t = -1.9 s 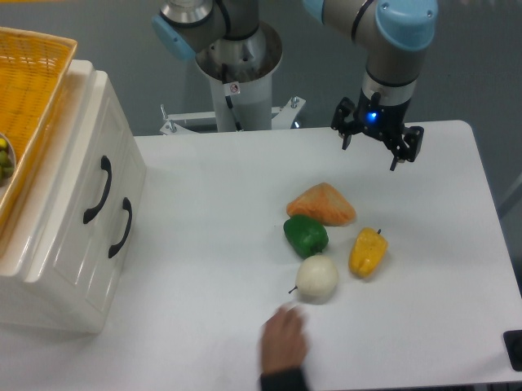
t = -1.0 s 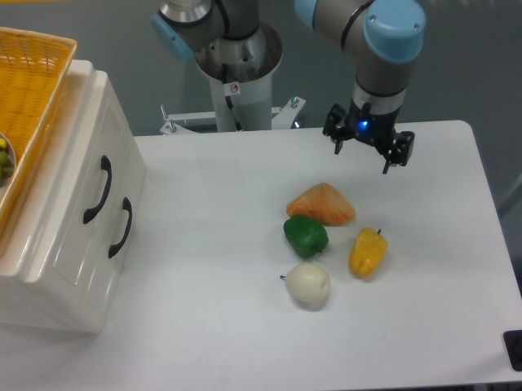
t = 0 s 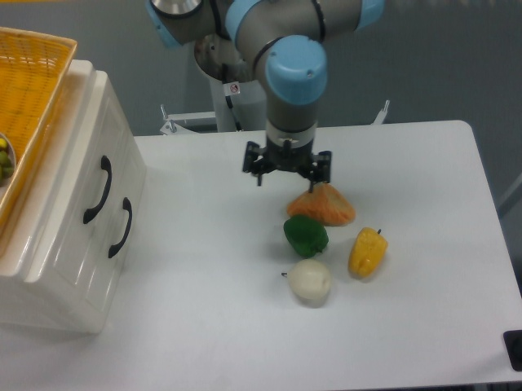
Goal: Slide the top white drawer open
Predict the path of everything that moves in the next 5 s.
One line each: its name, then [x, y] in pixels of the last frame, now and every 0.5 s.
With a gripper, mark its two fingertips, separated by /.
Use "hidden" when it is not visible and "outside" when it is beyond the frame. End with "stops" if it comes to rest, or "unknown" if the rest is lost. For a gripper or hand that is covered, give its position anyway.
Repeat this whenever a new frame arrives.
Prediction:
gripper: [307, 188]/[260, 182] [257, 200]/[210, 195] [216, 204]/[166, 200] [183, 207]/[133, 200] [167, 202]/[117, 195] [157, 194]/[108, 186] stops

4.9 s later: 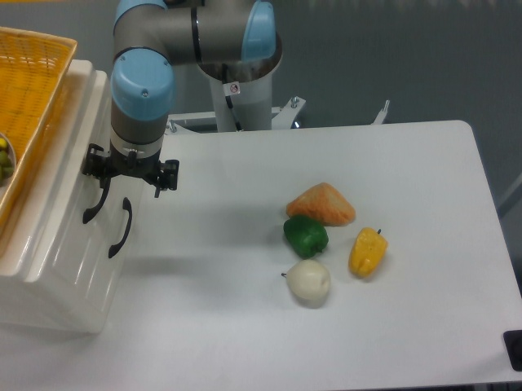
top white drawer: [31, 184] [28, 183] [27, 182] [28, 183] [33, 184] [50, 187] [70, 189] [89, 191] [99, 191] [108, 191] [116, 191]
gripper: [156, 192]/[107, 183] [150, 191]/[101, 182] [150, 192]/[100, 182] [151, 192]/[102, 183] [157, 192]/[108, 183] [173, 192]/[125, 186] [203, 194]/[155, 191] [224, 193]/[176, 193] [234, 191]/[186, 192] [243, 191]/[196, 192] [250, 190]/[204, 192]

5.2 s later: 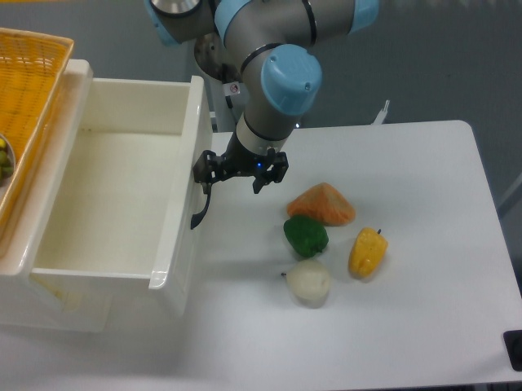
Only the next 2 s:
gripper: [253, 189]/[207, 189] [262, 187]/[216, 185] [255, 185]/[210, 183] [268, 185]/[221, 182] [318, 181]/[271, 174]

